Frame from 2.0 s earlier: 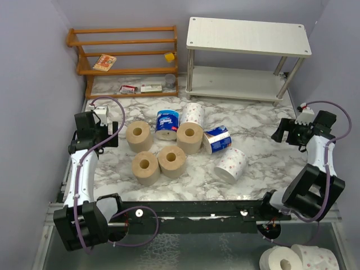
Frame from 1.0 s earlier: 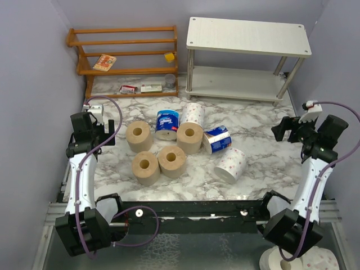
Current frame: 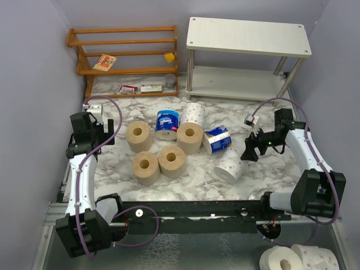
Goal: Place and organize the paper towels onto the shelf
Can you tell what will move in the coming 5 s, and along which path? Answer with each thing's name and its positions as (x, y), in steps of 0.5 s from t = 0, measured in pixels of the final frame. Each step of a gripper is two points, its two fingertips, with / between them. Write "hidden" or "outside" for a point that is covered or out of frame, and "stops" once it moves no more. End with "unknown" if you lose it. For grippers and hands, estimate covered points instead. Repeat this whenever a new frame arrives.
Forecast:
white dotted paper roll: (231, 165) (232, 164) (245, 151) (258, 134) (258, 141) (257, 141) (256, 141) (254, 140) (252, 138) (248, 135) (242, 131)
robot's right gripper: (241, 158)/(247, 147) (242, 154)/(242, 154) (248, 137)/(249, 136) (263, 122)/(263, 121) (255, 129)/(257, 128) (253, 142)/(262, 134) (255, 140)/(264, 133) (249, 139)/(257, 132) (255, 137)/(257, 136) (253, 133)/(254, 132) (242, 130)/(243, 130)

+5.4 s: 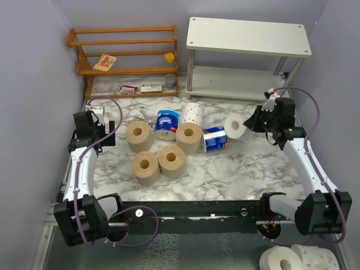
white dotted paper roll: (238, 128) (232, 116) (239, 88) (240, 80) (227, 75) (216, 73) (205, 72) stops
robot's right gripper: (245, 122)/(246, 123) (241, 114)/(242, 114) (251, 87)/(251, 88) (253, 76)/(253, 77) (237, 76)/(237, 77) (218, 69)/(218, 70) (216, 64)/(217, 68) (234, 73)/(238, 74) (235, 114)/(240, 113) (231, 133)/(236, 132) (223, 134)/(229, 131)

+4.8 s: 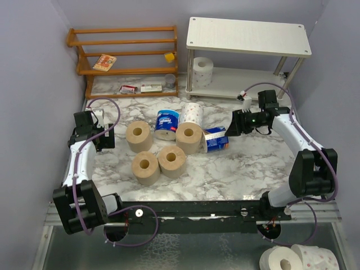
blue wrapped paper roll: (215, 140) (215, 140) (214, 140) (212, 142) (213, 141) (214, 141) (214, 141) (213, 141) (213, 141) (212, 141) (224, 107)
robot's right gripper: (225, 134)/(232, 132) (219, 133)/(226, 131) (218, 135)/(223, 133) (217, 135)/(221, 134) (235, 122)/(235, 122) (229, 136)/(236, 137) (220, 137)/(226, 139) (219, 139)/(223, 142) (218, 139)/(220, 142) (217, 139)/(217, 139) (233, 110)/(235, 107)

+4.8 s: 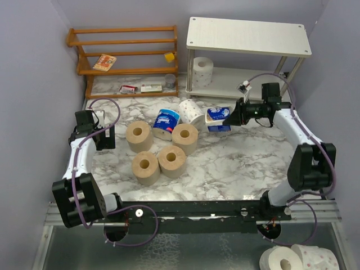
blue wrapped paper roll: (218, 119) (230, 92) (231, 73) (223, 78) (227, 81) (227, 79) stops
robot's right gripper: (224, 122)/(225, 121) (236, 100)/(239, 96) (236, 80)/(238, 76) (228, 84)/(230, 80) (231, 88)/(233, 84) (230, 86)/(233, 81) (225, 82)/(230, 71) (220, 83)/(230, 65) (209, 117)/(217, 102) (213, 130)/(224, 114) (206, 111)/(216, 95)

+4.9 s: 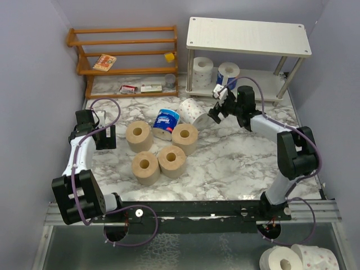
white dotted paper roll: (193, 113) (193, 113) (193, 113) (192, 113) (189, 112) (192, 122) (204, 125) (219, 120) (224, 120) (237, 118) (243, 104)
brown paper roll: (184, 139) (184, 139) (184, 139) (184, 139) (184, 140) (184, 146) (187, 151) stops
brown paper roll: (172, 162) (172, 162) (172, 162) (172, 162) (172, 163) (171, 166) (170, 169) stops
robot's right gripper: (207, 114)/(217, 97) (203, 111)/(212, 95) (203, 120)/(210, 104) (197, 120)/(202, 109) (198, 114)/(199, 113) (198, 120)/(199, 119) (215, 123)/(216, 124) (229, 109)/(230, 109) (230, 113)/(231, 114) (245, 108)/(245, 109) (253, 96)/(253, 96)

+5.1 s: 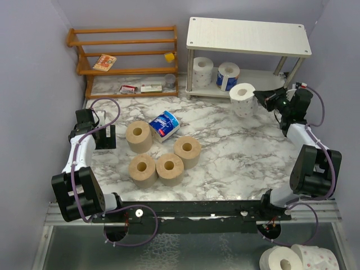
blue wrapped paper roll: (228, 76) (228, 76) (228, 76) (228, 76) (228, 76) (228, 76) (219, 72) stops
white dotted paper roll: (244, 100) (256, 83) (255, 80) (252, 79) (249, 78) (250, 78) (241, 75) stops
robot's right gripper: (255, 92)/(255, 92) (265, 76)/(265, 76) (264, 73)/(265, 73) (264, 77)/(264, 78) (260, 75)/(260, 75) (260, 74)/(260, 74) (245, 76)/(245, 77) (242, 77)/(248, 87) (246, 80)/(256, 79) (193, 115)/(200, 106) (180, 112)/(187, 106)

